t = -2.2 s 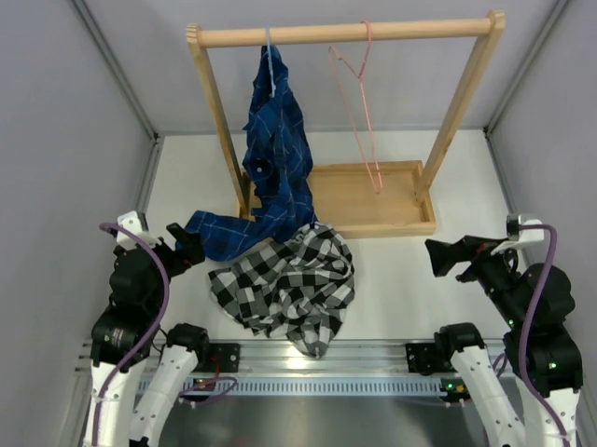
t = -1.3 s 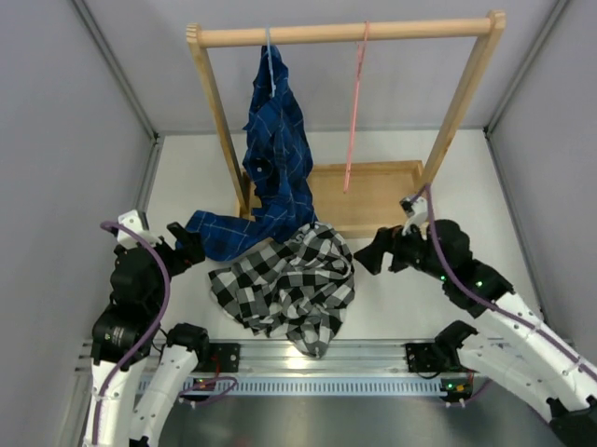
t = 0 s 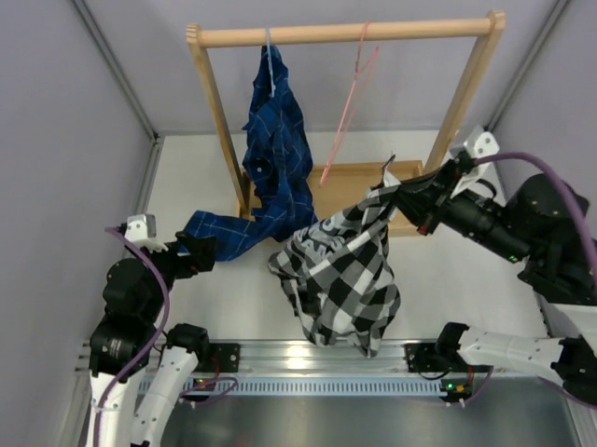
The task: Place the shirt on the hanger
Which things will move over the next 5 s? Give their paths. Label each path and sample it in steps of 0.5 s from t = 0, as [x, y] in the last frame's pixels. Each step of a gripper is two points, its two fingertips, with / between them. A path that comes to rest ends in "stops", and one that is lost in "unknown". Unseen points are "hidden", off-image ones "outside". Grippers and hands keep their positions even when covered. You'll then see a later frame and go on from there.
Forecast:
black and white checkered shirt: [341, 270] [348, 304] [347, 306] [347, 306] [347, 306] [347, 306] [347, 304] [349, 295] [349, 296] [349, 294] [348, 290]
pink wire hanger: [351, 104] [357, 107] [362, 106] [362, 104] [363, 101] [362, 102] [362, 103] stops
robot's left gripper: [180, 241]/[213, 236] [195, 239]/[226, 240] [194, 239]/[226, 240] [190, 239]/[223, 238] [189, 238]/[221, 237] [189, 238]/[221, 237] [190, 238]/[223, 236] [266, 222]/[291, 230] [333, 237]/[354, 263] [352, 243]/[352, 243] [348, 212]/[348, 212]
robot's right gripper: [377, 188]/[378, 187] [326, 281]/[333, 272] [311, 276]/[336, 262] [306, 297]/[329, 289] [318, 299]/[338, 294] [320, 302]/[339, 297] [324, 286]/[325, 286] [363, 231]/[364, 230] [377, 260]/[377, 259] [375, 266]/[388, 250] [336, 287]/[362, 276]

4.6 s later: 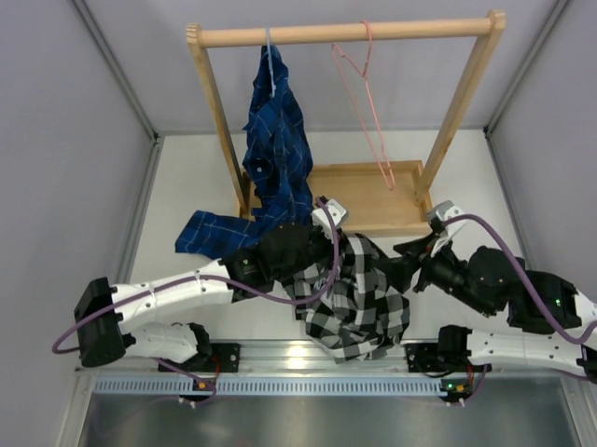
black and white checkered shirt: [349, 293] [347, 289] [346, 286] [336, 260] [330, 251] [339, 288] [337, 287] [332, 286] [322, 284] [317, 279] [320, 278]
robot's left gripper: [350, 236]/[350, 237] [346, 212]/[346, 212] [340, 209]/[340, 209] [307, 196]/[307, 196] [323, 227]/[323, 227] [319, 262]/[319, 262] [320, 257]/[320, 257] [314, 254]/[314, 254] [305, 247]/[305, 247] [302, 247]/[302, 247] [312, 247]/[321, 250]
robot's right gripper: [376, 260]/[392, 247] [332, 286]/[362, 275] [340, 277]/[352, 274] [348, 242]/[349, 241] [391, 208]/[392, 208] [375, 251]/[409, 244] [379, 262]/[391, 257] [367, 272]/[386, 265] [363, 278]/[381, 270] [374, 269]/[375, 269] [388, 240]/[389, 240]

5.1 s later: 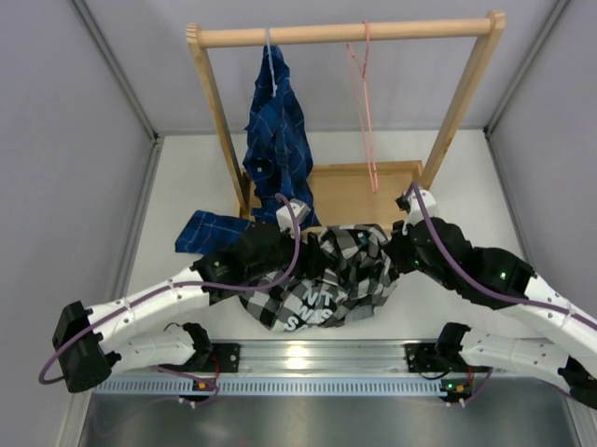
black and white checkered shirt: [321, 277] [324, 278] [325, 282] [327, 285] [328, 288] [328, 288] [328, 288] [324, 286] [318, 283] stops
pink wire hanger: [365, 108] [356, 108] [359, 108] [361, 107] [358, 106] [352, 98] [368, 96] [380, 219] [394, 267] [394, 281] [382, 284]
robot's left gripper: [313, 250]/[332, 260] [319, 259]/[333, 269] [330, 264]/[330, 264] [334, 267]/[334, 267] [330, 275]/[330, 275] [328, 278]/[328, 278] [325, 275]/[325, 275] [307, 259]/[307, 259] [310, 245]/[310, 245] [325, 249]/[325, 249] [349, 268]/[349, 268]
robot's right gripper: [386, 247]/[387, 247] [396, 250]/[397, 250] [388, 254]/[400, 249] [372, 200]/[403, 186] [363, 150]/[370, 147] [361, 144]/[362, 144] [382, 129]/[383, 129] [406, 268]/[407, 268] [426, 320]/[427, 319] [419, 314]/[420, 313] [399, 318]/[399, 317]

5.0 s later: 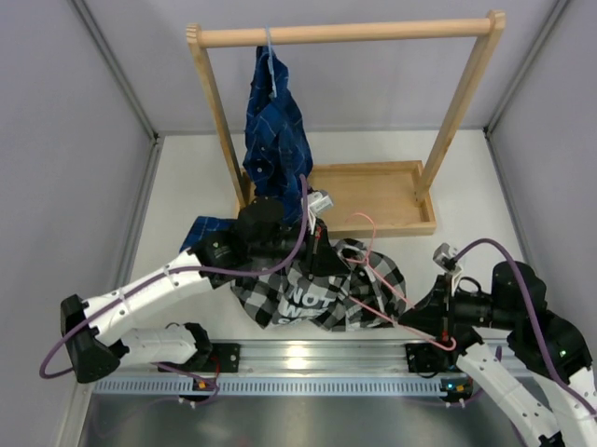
black and white checkered shirt: [318, 284] [322, 288] [322, 279] [320, 275] [319, 272] [313, 268] [312, 274] [312, 275] [312, 277] stops
pink wire hanger: [381, 284] [382, 282] [381, 258] [379, 257] [378, 256] [380, 266] [381, 273] [380, 277] [378, 281] [376, 285] [373, 285]
robot's left gripper: [349, 270]/[349, 270] [347, 269]/[347, 269] [373, 263]/[373, 264] [357, 226]/[377, 262] [311, 163]/[339, 210] [352, 183]/[354, 225] [354, 230]/[345, 260] [360, 251]/[354, 265] [360, 250]/[353, 268] [365, 237]/[352, 276] [364, 277]/[363, 279]
robot's right gripper: [398, 319]/[398, 318] [398, 311]/[398, 310] [392, 287]/[392, 286] [383, 276]/[383, 276] [386, 273]/[386, 272] [392, 293]/[392, 293] [394, 298]/[394, 297] [395, 300]/[395, 299] [397, 300]/[397, 299] stops

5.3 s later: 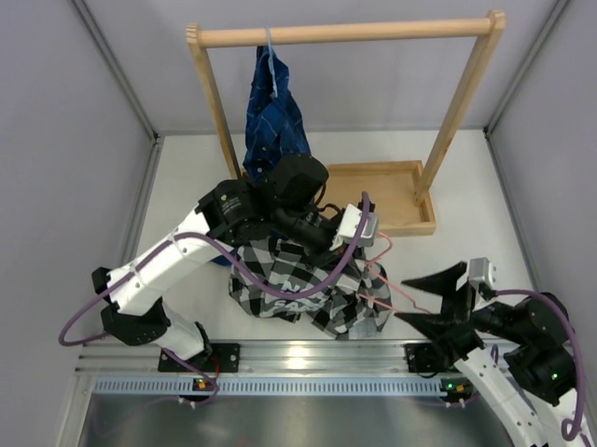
black and white checkered shirt: [311, 282] [314, 270] [320, 261] [321, 256] [319, 255] [319, 259] [319, 266] [319, 273] [314, 278] [316, 275] [324, 269]
pink wire hanger: [371, 285] [363, 221] [363, 195] [359, 184] [354, 181] [347, 191] [338, 209] [329, 227] [313, 244] [320, 239] [337, 227]
robot's left gripper: [361, 272]/[360, 274] [356, 219]/[357, 221] [360, 188]/[361, 190] [355, 181]/[357, 182] [352, 178]/[354, 179] [351, 176]/[353, 177] [353, 180]/[355, 181] [331, 216]/[332, 217] [305, 244]/[306, 245] [312, 242]/[313, 243] [337, 236]/[339, 238]
robot's right gripper: [396, 310]/[402, 282] [401, 308]/[409, 277] [374, 262]/[384, 254] [382, 241]/[395, 238] [370, 243]/[379, 241] [371, 241]/[377, 239] [369, 250]/[373, 250] [384, 225]/[384, 225] [390, 215]/[390, 215] [393, 199]/[393, 199] [393, 202]/[393, 202]

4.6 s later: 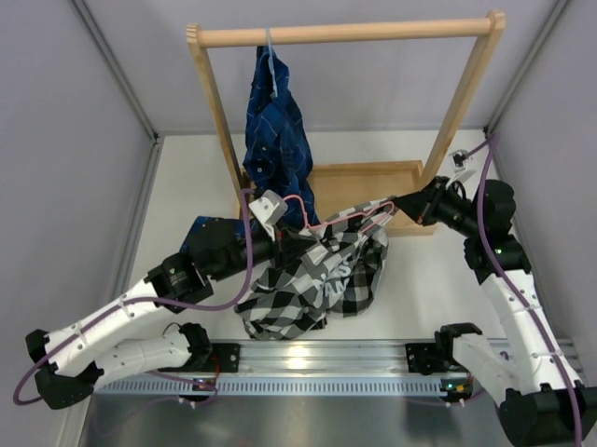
black and white checkered shirt: [316, 274] [326, 267] [339, 252] [354, 258] [361, 287] [366, 305] [368, 308] [369, 297] [374, 287] [366, 273] [376, 276]
pink wire hanger: [322, 237] [341, 224] [357, 200] [375, 212] [388, 264] [401, 290] [410, 290] [427, 276] [445, 265] [442, 247] [439, 240]
robot's left gripper: [314, 238]/[315, 240] [348, 239]/[350, 241] [354, 193]/[355, 194] [379, 206]/[380, 208] [371, 251]/[371, 254] [390, 285]/[389, 287] [400, 278]/[399, 284] [307, 219]/[325, 260] [287, 249]/[303, 273] [262, 234]/[262, 234] [273, 232]/[302, 248]
robot's right gripper: [393, 199]/[394, 199] [391, 205]/[392, 205] [398, 221]/[398, 220] [395, 250]/[403, 244] [422, 295]/[437, 265] [394, 260]/[396, 238] [394, 251]/[394, 250] [409, 240]/[409, 239] [433, 224]/[434, 223] [445, 212]/[446, 211] [436, 204]/[437, 203]

